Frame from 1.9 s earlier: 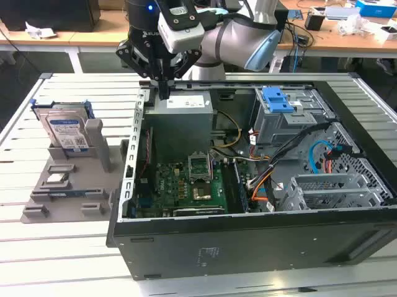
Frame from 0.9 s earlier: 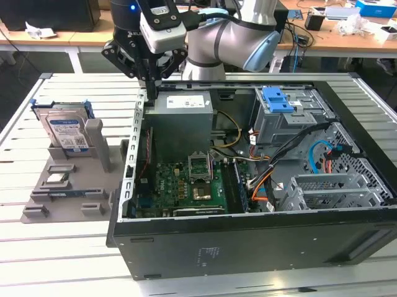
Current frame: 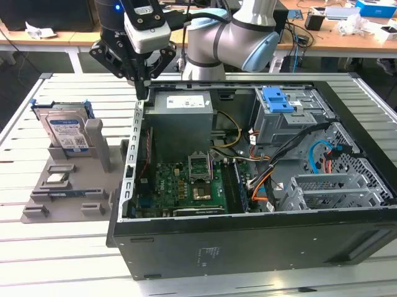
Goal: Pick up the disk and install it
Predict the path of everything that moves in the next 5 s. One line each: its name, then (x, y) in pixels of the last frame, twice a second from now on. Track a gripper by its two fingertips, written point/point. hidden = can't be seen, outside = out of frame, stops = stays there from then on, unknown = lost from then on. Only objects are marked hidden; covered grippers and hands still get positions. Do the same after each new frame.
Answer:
gripper: (147, 98)/(147, 98) (143, 98)/(143, 98) (139, 98)/(138, 98) (133, 98)/(133, 98) (129, 98)/(129, 98) (124, 98)/(124, 98) (120, 98)/(120, 98) (116, 98)/(116, 98) (111, 98)/(111, 98) (106, 98)/(106, 98) (100, 98)/(100, 98)

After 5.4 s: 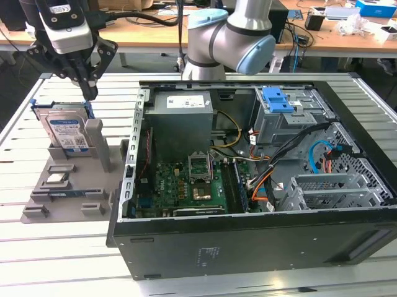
gripper: (96, 98)/(96, 98) (90, 98)/(90, 98) (85, 98)/(85, 98) (80, 98)/(80, 98) (75, 98)/(75, 98) (68, 98)/(68, 98) (58, 99)/(58, 99) (52, 99)/(52, 99) (40, 99)/(40, 99) (32, 99)/(32, 99) (22, 99)/(21, 99)

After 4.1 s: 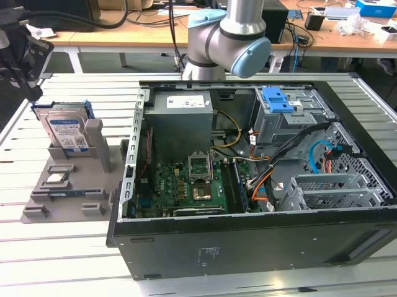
gripper: (38, 99)/(38, 99) (30, 99)/(30, 99) (19, 99)/(19, 99) (11, 97)/(11, 97) (10, 97)/(10, 97) stops

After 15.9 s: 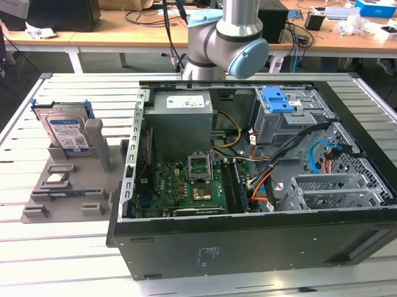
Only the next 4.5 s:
gripper: (5, 94)/outside (8, 90)/outside (8, 90)/outside (16, 87)/(2, 103) (22, 87)/(9, 103) (30, 86)/(18, 101) (37, 84)/(26, 99) (41, 83)/(30, 98) (45, 83)/(35, 97) (49, 83)/(39, 98)

